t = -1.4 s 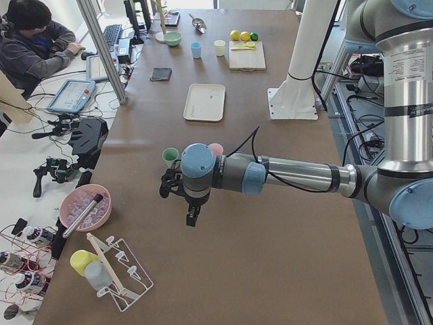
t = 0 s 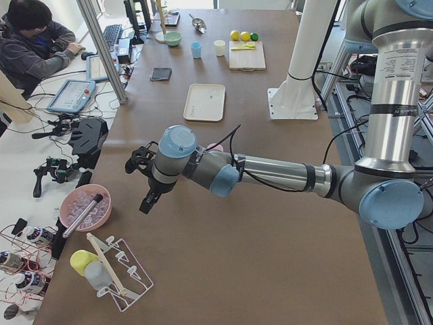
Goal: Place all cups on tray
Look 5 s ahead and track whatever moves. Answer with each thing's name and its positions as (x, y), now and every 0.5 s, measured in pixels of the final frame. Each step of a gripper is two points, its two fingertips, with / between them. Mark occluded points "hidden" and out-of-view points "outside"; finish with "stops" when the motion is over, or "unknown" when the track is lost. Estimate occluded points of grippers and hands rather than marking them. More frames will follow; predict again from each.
green cup: hidden hidden (171, 158) (171, 158) (172, 158) (176, 154) (182, 138) (189, 121) (195, 108) hidden hidden
robot's left gripper: (147, 209)/(161, 189) (151, 187)/(162, 168) (158, 173)/(167, 156) (164, 168)/(171, 153) (168, 171)/(174, 159) (172, 160)/(172, 160) (173, 132)/(173, 132) (189, 112)/(189, 112) (195, 110)/(195, 109) (190, 109)/(192, 100) (194, 129)/(200, 116)
robot's right gripper: outside (198, 10)/(199, 4) (194, 27)/(195, 21) (194, 29)/(196, 23) stops

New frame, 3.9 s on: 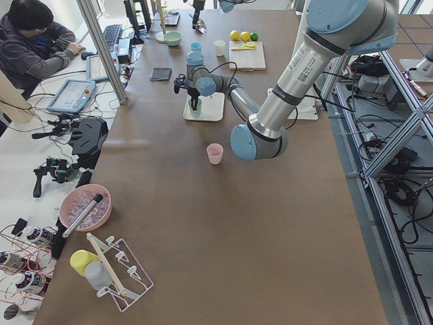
pink cup: (215, 154) (215, 154) (215, 154) (215, 154) (215, 154) (215, 154) (212, 138) (210, 118) (212, 105) stops
robot's left gripper: (194, 110)/(194, 110) (192, 109)/(193, 102) (192, 124)/(197, 111) (199, 155)/(206, 141) (202, 161)/(209, 147) (209, 162)/(214, 151) (211, 149)/(212, 148) (208, 117)/(208, 116) (210, 107)/(210, 106) (212, 109)/(212, 108) (207, 107)/(210, 98)

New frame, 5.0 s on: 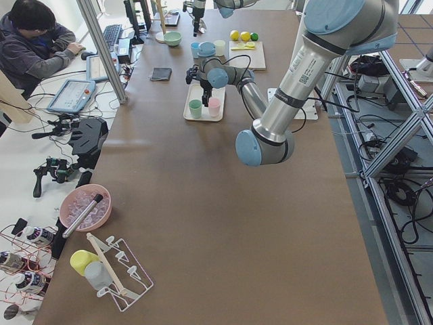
blue cup: (196, 50) (196, 50) (196, 50) (196, 50) (196, 50) (196, 58) (195, 68) (195, 75) (196, 78) (197, 81) (198, 83)
robot's left gripper: (206, 107)/(209, 98) (183, 116)/(190, 104) (174, 125)/(183, 113) (174, 125)/(182, 113) (174, 126)/(182, 113) (171, 128)/(180, 115) (160, 145)/(172, 133) (159, 152)/(171, 139) stops
robot's right gripper: (195, 37)/(196, 30) (189, 44)/(190, 37) (191, 46)/(192, 39) (196, 45)/(197, 39) (197, 48)/(197, 45) (191, 49)/(191, 48) (191, 60)/(191, 60) (197, 73)/(197, 73) (198, 77)/(198, 76) (191, 70)/(195, 64) (199, 44)/(200, 38)

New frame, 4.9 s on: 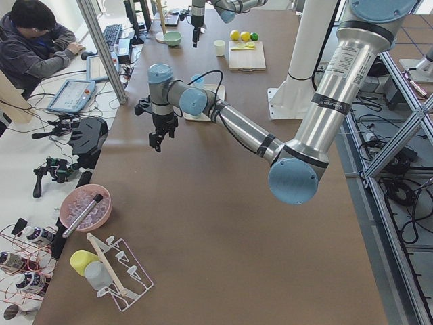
pale yellow cup: (219, 47) (219, 47) (219, 47) (219, 47) (219, 47) (219, 47) (219, 49) (219, 61) (219, 73) (219, 81) (218, 83)
robot's right gripper: (195, 48)/(197, 42) (212, 37)/(212, 31) (218, 37)/(217, 31) (217, 41)/(216, 37) (217, 42)/(216, 38) (219, 44)/(219, 40) (219, 45)/(219, 44) (212, 51)/(212, 51) (216, 70)/(216, 70) (218, 77)/(218, 76) (216, 78)/(216, 77)

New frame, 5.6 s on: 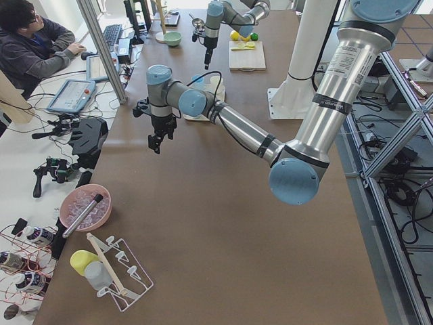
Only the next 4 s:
robot's left gripper: (158, 153)/(170, 140) (156, 180)/(169, 164) (185, 226)/(193, 204) (206, 242)/(211, 218) (208, 242)/(212, 218) (208, 242)/(213, 218) (208, 242)/(213, 217) (206, 239)/(212, 214) (206, 238)/(211, 213)
robot's right gripper: (206, 70)/(208, 64) (194, 43)/(195, 36) (196, 15)/(195, 8) (213, 7)/(212, 1) (220, 11)/(220, 5) stops

